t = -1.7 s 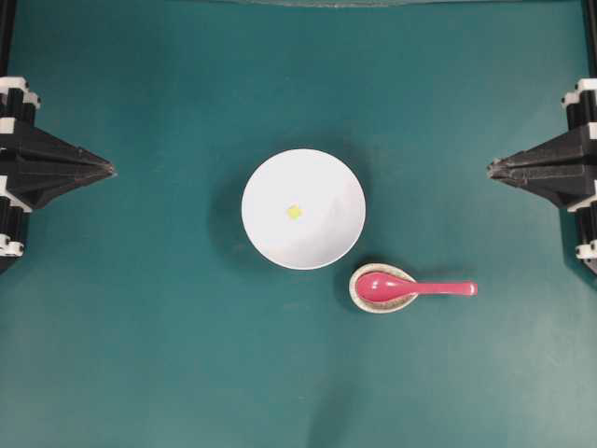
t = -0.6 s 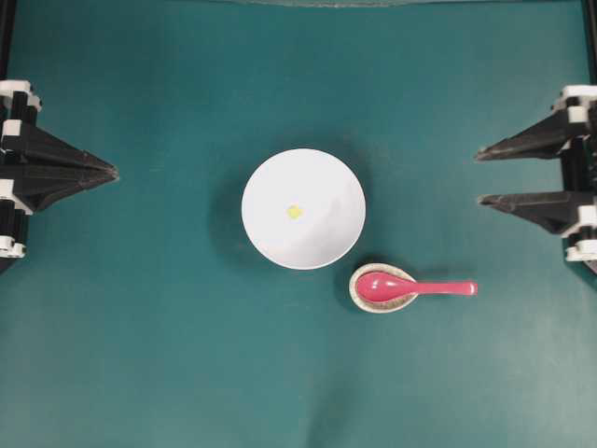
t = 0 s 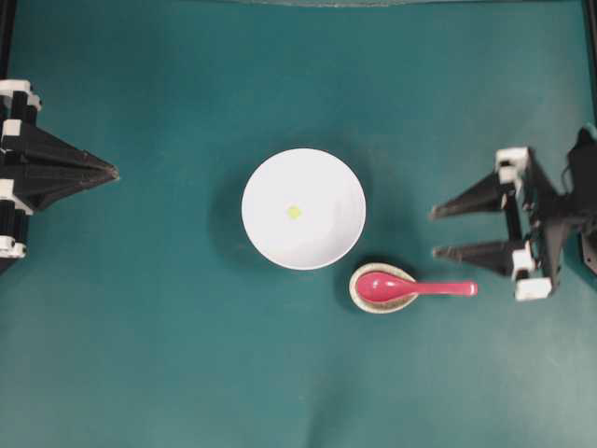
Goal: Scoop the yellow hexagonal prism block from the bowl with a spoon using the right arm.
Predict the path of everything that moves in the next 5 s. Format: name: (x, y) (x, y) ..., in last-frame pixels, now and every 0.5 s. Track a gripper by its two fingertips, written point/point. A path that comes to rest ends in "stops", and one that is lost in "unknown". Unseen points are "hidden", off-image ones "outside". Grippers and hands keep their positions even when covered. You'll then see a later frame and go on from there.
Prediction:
red soup spoon: (413, 287) (413, 287) (413, 287) (413, 287) (413, 287) (413, 287) (413, 287) (413, 287) (413, 287) (412, 284) (412, 262)
robot's right gripper: (448, 262)/(440, 202) (429, 298)/(423, 243) (428, 303)/(427, 250) (431, 313)/(428, 260) (432, 312)/(430, 260) (433, 310)/(430, 262) (433, 309)/(430, 263) (432, 309)/(429, 263) (431, 303)/(429, 270) (433, 300)/(430, 266) (434, 278)/(432, 243)

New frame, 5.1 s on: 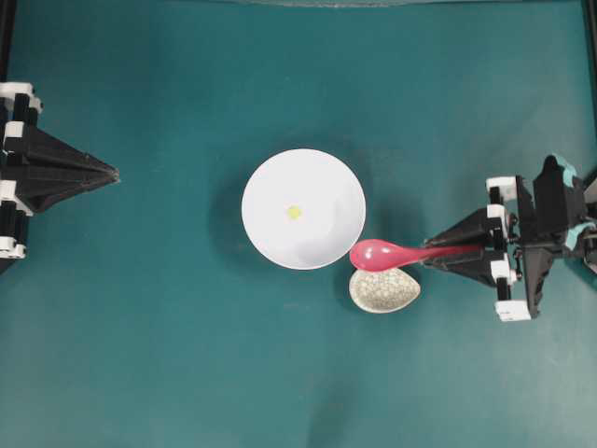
red soup spoon: (411, 254) (399, 223) (386, 208) (364, 207) (342, 206) (340, 203) (339, 205) (336, 207) (322, 203) (311, 201) (306, 201)
yellow hexagonal block: (295, 212) (295, 212) (295, 212) (295, 212) (295, 212) (295, 212) (295, 212) (295, 212) (284, 209) (272, 206) (266, 205)
robot's right gripper: (433, 270)/(432, 236) (421, 239)/(423, 205) (410, 220)/(413, 188) (392, 219)/(395, 188) (365, 216)/(369, 185) (359, 208)/(365, 177) (358, 212)/(363, 181) (349, 213)/(355, 184) (334, 211)/(340, 181) (322, 207)/(328, 177) (316, 205)/(322, 175)

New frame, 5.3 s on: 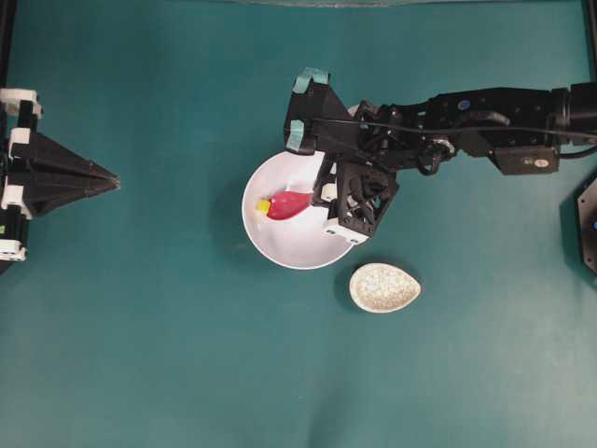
red soup spoon: (303, 202) (302, 202) (305, 206) (318, 207) (329, 206) (331, 203) (328, 194) (326, 185) (323, 177) stops
yellow hexagonal block: (263, 205) (264, 206) (269, 209) (284, 209) (294, 208) (295, 202) (289, 193) (287, 184) (287, 175) stops
robot's right gripper: (314, 208)/(320, 178) (311, 209)/(317, 179) (317, 214)/(323, 185) (334, 217)/(341, 188) (346, 218)/(353, 189) (347, 215)/(354, 186) (344, 209)/(351, 178) (347, 199)/(353, 167) (346, 193)/(352, 159) stops

